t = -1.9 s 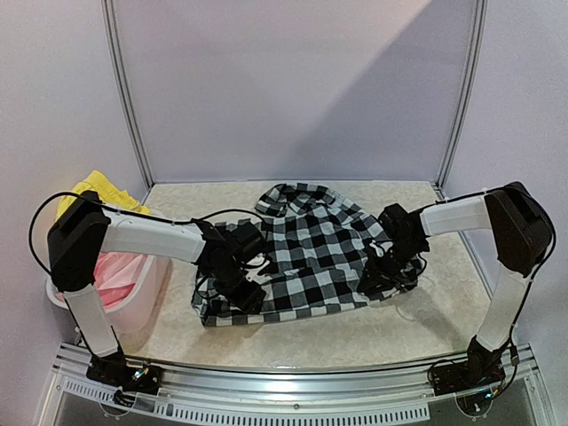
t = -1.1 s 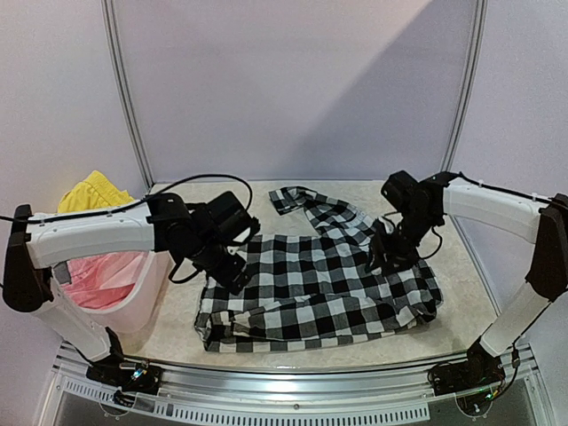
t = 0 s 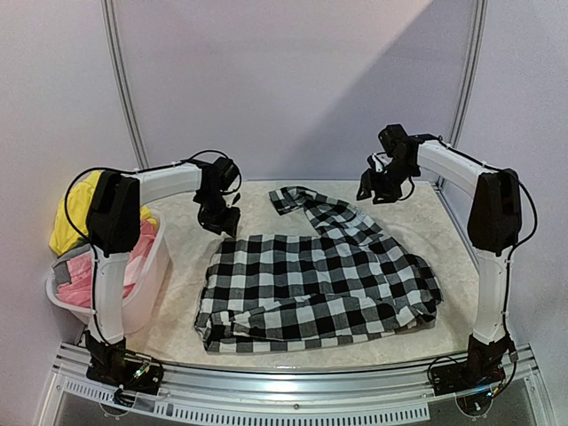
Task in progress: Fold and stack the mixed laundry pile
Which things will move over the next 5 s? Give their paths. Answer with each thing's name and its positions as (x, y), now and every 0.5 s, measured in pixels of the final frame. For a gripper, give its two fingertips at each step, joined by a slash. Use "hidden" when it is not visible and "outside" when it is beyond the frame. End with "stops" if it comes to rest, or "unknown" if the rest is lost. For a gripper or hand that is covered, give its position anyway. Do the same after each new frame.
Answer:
robot's left gripper: (221, 233)/(234, 236) (222, 243)/(233, 245) (223, 239)/(235, 241) (225, 240)/(234, 241) (234, 240)/(234, 240) (234, 242)/(234, 242) (233, 243)/(233, 243) (227, 235)/(227, 235) (230, 231)/(230, 231) (232, 235)/(232, 235) (231, 255)/(231, 255)
robot's right gripper: (357, 199)/(373, 202) (354, 198)/(369, 202) (351, 196)/(366, 200) (346, 196)/(361, 200) (341, 193)/(356, 195) (342, 209)/(357, 208) (347, 205)/(347, 205) (363, 180)/(363, 180) (363, 192)/(363, 192) (370, 188)/(370, 188) (375, 207)/(375, 207)

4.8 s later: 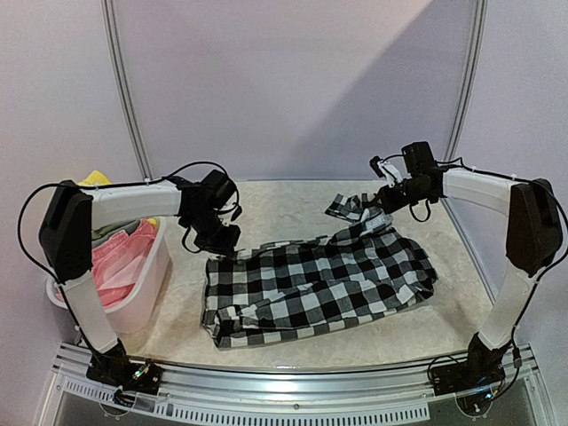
robot's left gripper: (233, 255)/(233, 255) (231, 263)/(231, 263) (232, 278)/(233, 278) (213, 259)/(231, 264) (231, 261)/(242, 265) (224, 283)/(234, 287) (224, 278)/(236, 281) (226, 262)/(239, 266) (201, 237)/(232, 244) (210, 219)/(242, 218) (240, 213)/(260, 194)
robot's right gripper: (374, 203)/(374, 203) (378, 214)/(378, 214) (380, 230)/(380, 230) (380, 244)/(390, 241) (384, 211)/(404, 207) (363, 193)/(382, 192) (354, 204)/(368, 205) (357, 208)/(359, 209) (354, 202)/(355, 202) (325, 203)/(325, 203) (315, 230)/(315, 230)

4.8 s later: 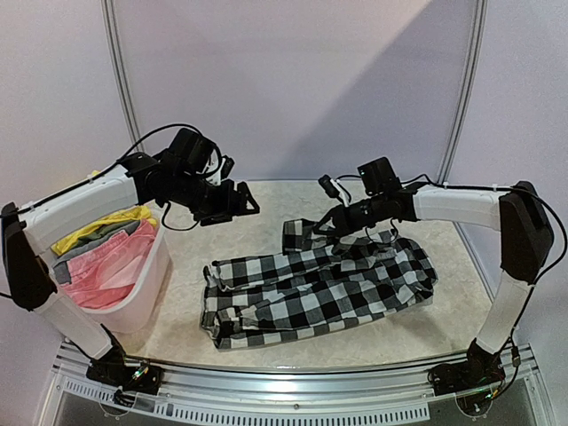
robot's left gripper: (233, 218)/(258, 210) (256, 224)/(267, 197) (283, 223)/(287, 199) (291, 219)/(293, 207) (301, 198)/(301, 198) (319, 175)/(319, 175) (283, 231)/(283, 231) (271, 255)/(271, 255) (271, 267)/(271, 267) (246, 267)/(246, 267) (229, 268)/(257, 284)
robot's right gripper: (315, 230)/(315, 230) (312, 226)/(312, 226) (308, 231)/(309, 230) (311, 226)/(311, 226) (314, 226)/(326, 220) (376, 204)/(388, 205) (374, 218)/(383, 221) (363, 252)/(368, 253) (361, 269)/(365, 270) (359, 264)/(363, 264) (356, 254)/(359, 255)

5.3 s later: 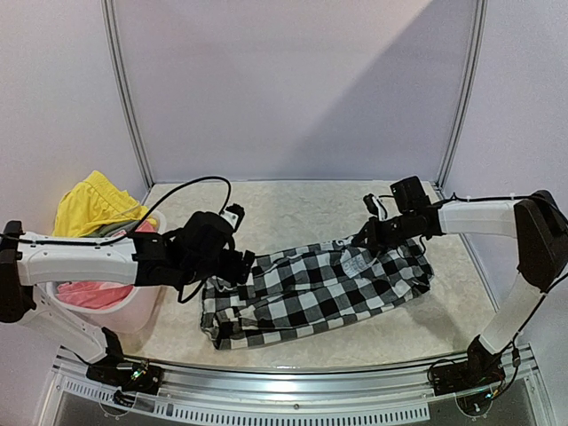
black and white checkered shirt: (313, 290) (313, 290) (313, 290) (312, 290) (310, 289) (305, 286) (297, 283) (289, 279) (294, 274) (313, 271) (333, 269)
robot's left gripper: (221, 246)/(254, 259) (259, 264)/(279, 279) (239, 281)/(258, 292) (227, 260)/(253, 273) (234, 233)/(258, 248) (239, 250)/(260, 264) (231, 262)/(251, 275) (223, 272)/(244, 281) (230, 281)/(250, 285) (273, 292)/(292, 292) (292, 308)/(313, 305)
robot's right gripper: (352, 244)/(355, 244) (348, 249)/(350, 250) (353, 252)/(355, 253) (349, 233)/(352, 234) (352, 265)/(362, 264) (363, 299)/(373, 298) (359, 296)/(368, 296) (354, 270)/(362, 270) (343, 240)/(351, 241) (345, 219)/(352, 221) (354, 207)/(363, 210)

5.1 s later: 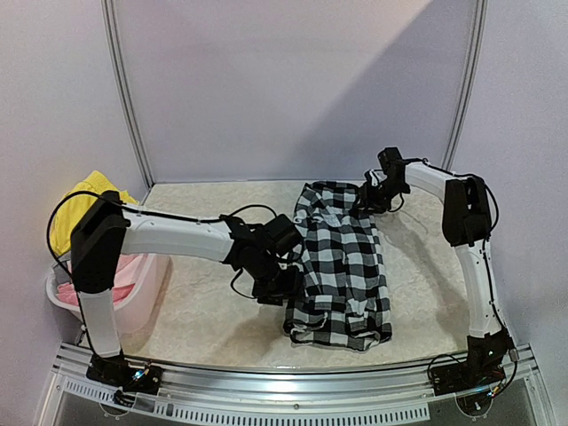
black and white checkered shirt: (338, 268) (338, 268) (338, 268) (338, 268) (338, 268) (338, 268) (338, 266) (338, 260) (337, 245) (337, 229) (335, 227)
robot's left gripper: (284, 304)/(305, 301) (275, 310)/(296, 313) (281, 315)/(298, 320) (284, 316)/(302, 318) (283, 320)/(301, 319) (290, 325)/(299, 324) (293, 324)/(293, 324) (300, 301)/(300, 301) (298, 255)/(298, 255) (311, 215)/(311, 215) (304, 205)/(304, 205)
robot's right gripper: (353, 206)/(364, 211) (370, 219)/(388, 228) (396, 296)/(412, 305) (389, 316)/(402, 324) (384, 330)/(390, 333) (384, 335)/(384, 335) (387, 328)/(388, 328) (389, 295)/(389, 295) (382, 246)/(382, 247) (380, 219)/(380, 219) (377, 212)/(377, 212)

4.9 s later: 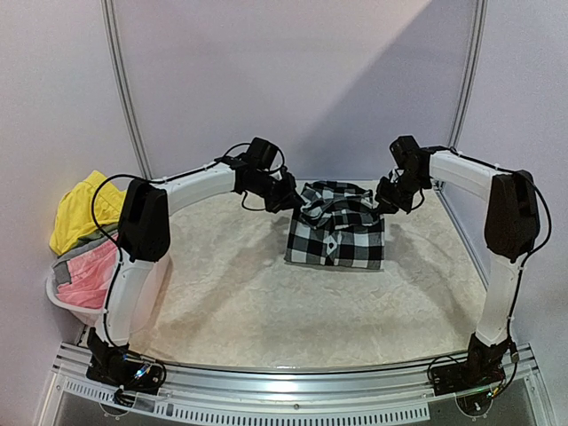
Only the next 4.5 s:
black and white checkered shirt: (335, 227) (335, 227) (335, 226) (335, 226) (335, 226) (335, 227) (335, 231) (335, 256) (338, 270) (339, 271)
robot's left gripper: (303, 204)/(303, 204) (304, 217)/(304, 217) (296, 220)/(304, 211) (273, 197)/(292, 182) (309, 226)/(325, 224) (324, 236)/(335, 235) (317, 257)/(326, 257) (300, 296)/(309, 298) (293, 304)/(304, 307) (302, 296)/(313, 299)
robot's right gripper: (377, 212)/(377, 212) (376, 218)/(376, 219) (371, 210)/(378, 216) (379, 185)/(393, 195) (359, 223)/(368, 227) (344, 239)/(349, 241) (341, 251)/(345, 253) (338, 287)/(343, 288) (347, 281)/(353, 282) (344, 252)/(350, 252)

